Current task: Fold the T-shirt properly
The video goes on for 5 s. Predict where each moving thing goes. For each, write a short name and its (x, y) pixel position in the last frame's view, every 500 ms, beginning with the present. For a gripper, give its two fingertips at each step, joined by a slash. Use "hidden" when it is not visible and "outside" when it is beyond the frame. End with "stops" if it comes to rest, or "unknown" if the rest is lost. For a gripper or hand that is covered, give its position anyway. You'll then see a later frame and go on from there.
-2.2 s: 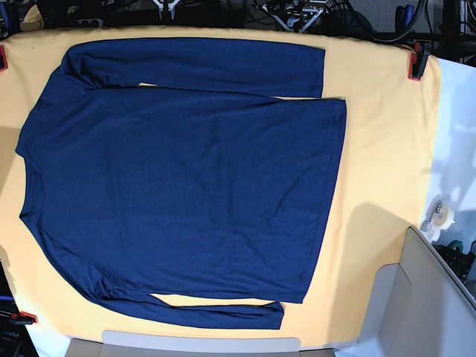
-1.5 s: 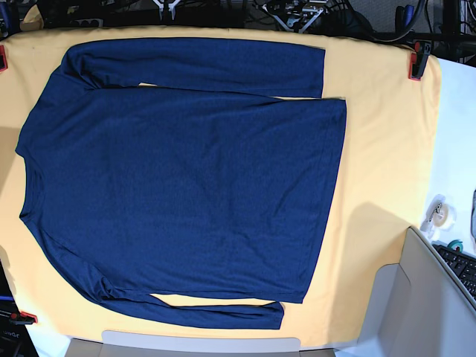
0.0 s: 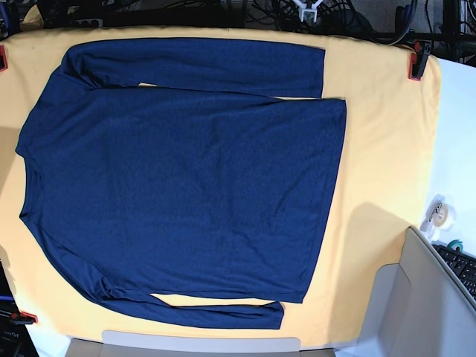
robot's left gripper: outside (315, 3)/(314, 2) (326, 21)/(325, 21) (308, 41)/(308, 40) (289, 46)/(283, 41) (290, 47)/(284, 42) (290, 48)/(284, 43) (290, 50)/(284, 45) (289, 57)/(283, 52) (289, 57)/(284, 53) (324, 69)/(313, 64)
robot's right gripper: outside outside outside (140, 33)/(140, 33) (149, 46)/(149, 46) (87, 46)/(85, 45) (55, 22)/(51, 18) (55, 47)/(48, 43) (79, 53)/(73, 49) (88, 56)/(82, 53) (92, 56)/(92, 56)

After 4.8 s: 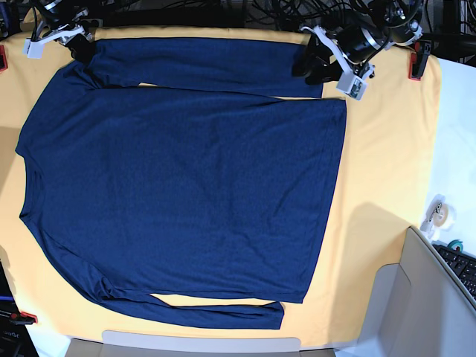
navy long-sleeve T-shirt: (180, 179) (180, 179) (180, 179) (180, 179) (180, 179) (180, 179) (178, 184) (178, 197) (178, 204) stops
robot's left gripper: (307, 72)/(297, 66) (341, 67)/(330, 63) (328, 65)/(318, 63) (325, 62)/(315, 60) (303, 58)/(295, 55) (308, 61)/(307, 60) (312, 74)/(312, 73) (316, 128)/(315, 127) (332, 155)/(331, 155) (333, 138)/(332, 138) (342, 130)/(336, 128)
robot's right gripper: (92, 56)/(92, 56) (92, 56)/(92, 56) (92, 56)/(92, 55) (92, 56)/(92, 55) (92, 55)/(92, 55) (92, 55)/(91, 55) (88, 55)/(88, 55) (78, 114)/(77, 114) (65, 133)/(64, 133) (84, 122)/(83, 122) (87, 117)/(86, 116)

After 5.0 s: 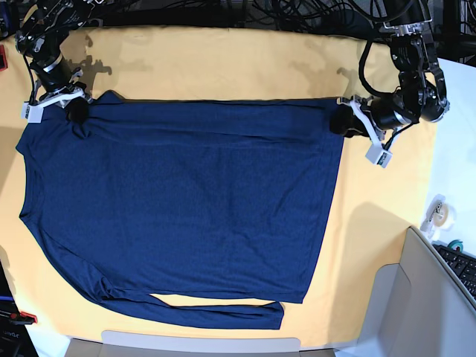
robot's left gripper: (342, 130)/(336, 128) (342, 128)/(336, 125) (342, 124)/(335, 121) (342, 124)/(335, 121) (342, 124)/(335, 121) (342, 124)/(335, 121) (344, 124)/(336, 121) (362, 125)/(352, 123) (356, 127)/(347, 127) (328, 130)/(319, 129) (322, 127)/(313, 124)
robot's right gripper: (87, 117)/(86, 116) (100, 116)/(86, 111) (90, 119)/(74, 114) (58, 100)/(44, 92) (58, 107)/(53, 95) (58, 123)/(56, 110) (58, 131)/(56, 121) (57, 126)/(57, 126) stops

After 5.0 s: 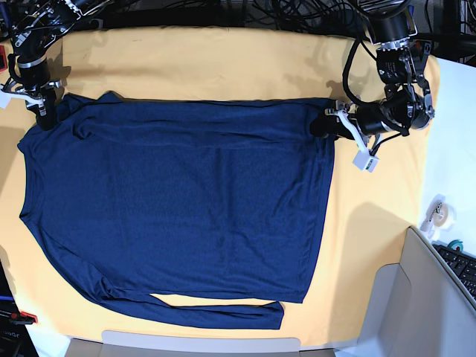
navy long-sleeve T-shirt: (176, 204) (176, 204) (176, 204) (174, 208) (172, 221) (173, 228) stops
robot's left gripper: (322, 127)/(313, 124) (318, 122)/(317, 121) (319, 122)/(318, 122) (321, 148)/(320, 147) (320, 205)/(319, 205) (331, 198)/(331, 198) (335, 184)/(335, 184) (337, 177)/(331, 176) (343, 174)/(337, 174) (338, 173)/(331, 172) (338, 173)/(330, 172)
robot's right gripper: (57, 125)/(57, 125) (58, 119)/(58, 119) (51, 106)/(51, 106) (57, 132)/(57, 132) (44, 178)/(44, 178) (43, 172)/(43, 172) (38, 174)/(38, 174) (55, 181)/(50, 168) (40, 172)/(34, 154) (39, 169)/(39, 151) (39, 175)/(39, 156)

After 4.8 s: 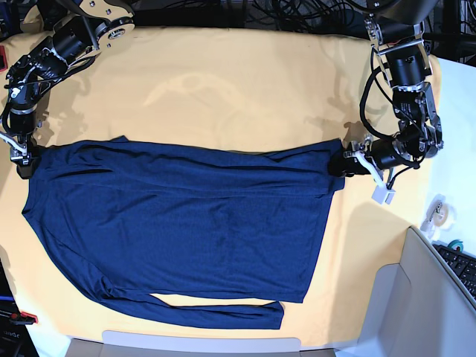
navy long-sleeve T-shirt: (176, 225) (176, 225) (176, 225) (176, 225) (176, 225) (176, 225) (184, 200) (188, 168) (186, 150) stops
robot's left gripper: (338, 173)/(330, 172) (339, 173)/(331, 173) (339, 174)/(331, 174) (337, 172)/(330, 172) (329, 175)/(320, 175) (313, 172)/(311, 172) (347, 146)/(347, 146) (358, 99)/(357, 98) (355, 76)/(354, 76) (359, 76)/(352, 73) (366, 74)/(360, 72)
robot's right gripper: (38, 174)/(38, 156) (40, 172)/(43, 152) (52, 174)/(56, 153) (59, 167)/(59, 166) (60, 167)/(61, 166) (61, 165)/(61, 163) (65, 133)/(65, 132) (45, 80)/(45, 79) (41, 64)/(41, 63) (44, 67)/(45, 58) (43, 48)/(44, 39)

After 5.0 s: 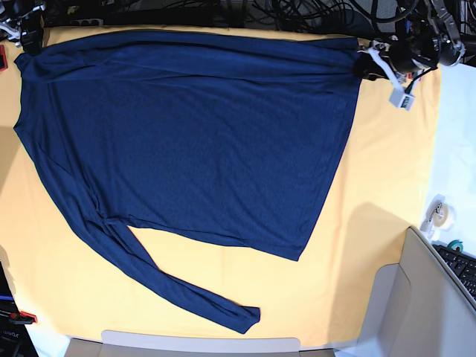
robot's left gripper: (366, 74)/(360, 72) (384, 76)/(378, 75) (385, 77)/(375, 75) (396, 136)/(385, 132) (359, 168)/(350, 166) (360, 162)/(351, 159) (360, 157)/(351, 155) (358, 153)/(349, 151) (358, 155)/(350, 153) (342, 219)/(335, 222) (333, 227)/(325, 233)
robot's right gripper: (43, 48)/(44, 39) (28, 36)/(30, 25) (17, 47)/(19, 35) outside (43, 192)/(38, 188) (45, 204)/(36, 201) (56, 188)/(48, 184) (65, 189)/(56, 186) (69, 189)/(68, 189) (74, 188)/(73, 188) (74, 188)/(74, 188)

